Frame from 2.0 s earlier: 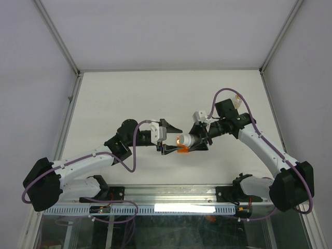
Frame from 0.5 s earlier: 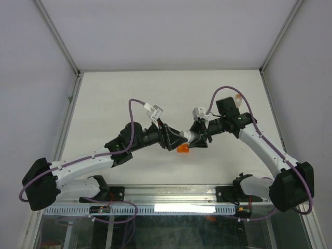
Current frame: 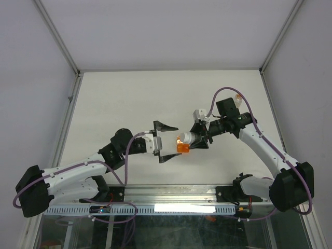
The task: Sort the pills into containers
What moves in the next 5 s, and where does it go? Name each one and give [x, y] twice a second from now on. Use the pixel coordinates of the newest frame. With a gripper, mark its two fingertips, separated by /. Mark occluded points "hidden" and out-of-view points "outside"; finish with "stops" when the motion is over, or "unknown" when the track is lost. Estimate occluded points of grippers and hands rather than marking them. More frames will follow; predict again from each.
robot's left gripper: [178, 129]/[182, 152] [185, 131]/[186, 148] [187, 133]/[187, 145] [187, 134]/[188, 142] [183, 131]/[189, 136] [173, 126]/[180, 146] [183, 126]/[186, 144] [186, 133]/[186, 140] [184, 131]/[187, 137] [179, 122]/[189, 133] [172, 124]/[180, 145]

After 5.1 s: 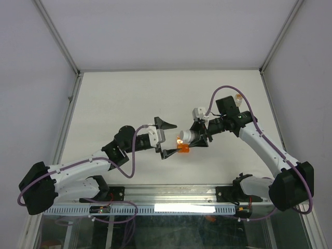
robot's left gripper: [176, 126]/[182, 147] [183, 126]/[185, 141] [185, 129]/[186, 139] [185, 131]/[187, 139] [183, 130]/[186, 133] [181, 131]/[185, 132] [181, 131]/[184, 131] [181, 132]/[184, 130] [179, 129]/[185, 126] [166, 120]/[173, 137] [177, 123]/[179, 145]

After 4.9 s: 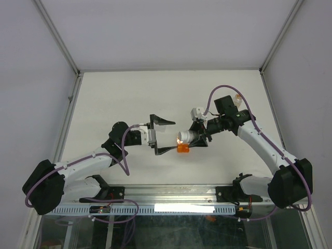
white pill bottle: [189, 136] [189, 136] [190, 136] [191, 137] [190, 137] [191, 136] [193, 133] [209, 103] [222, 88] [226, 90] [197, 126]
white bottle cap: [181, 136] [181, 136] [181, 136] [180, 135] [175, 126] hidden [140, 128] [142, 129] [142, 130] [142, 130] hidden
robot's left gripper: [175, 123]/[178, 146] [183, 129]/[184, 146] [185, 132]/[185, 141] [182, 132]/[184, 138] [168, 122]/[173, 123] [137, 123]/[142, 120] [134, 130]/[142, 124] [132, 124]/[143, 115] [144, 115]/[152, 115] [147, 112]/[154, 116] [138, 116]/[148, 121]
robot's right gripper: [188, 145]/[186, 136] [188, 146]/[186, 136] [188, 146]/[186, 136] [188, 146]/[186, 136] [188, 145]/[186, 136] [189, 145]/[187, 135] [189, 144]/[187, 135] [192, 132]/[192, 122] [212, 92]/[214, 81] [214, 89]/[217, 79] [191, 136]/[191, 126]

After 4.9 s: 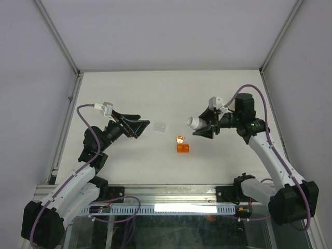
white pill bottle: [198, 123] [190, 141] [190, 144] stops
robot's left gripper: [139, 115]/[148, 120] [135, 118]/[146, 123] stops
robot's right gripper: [192, 132]/[192, 122] [189, 150]/[188, 141] [190, 154]/[190, 145] stops

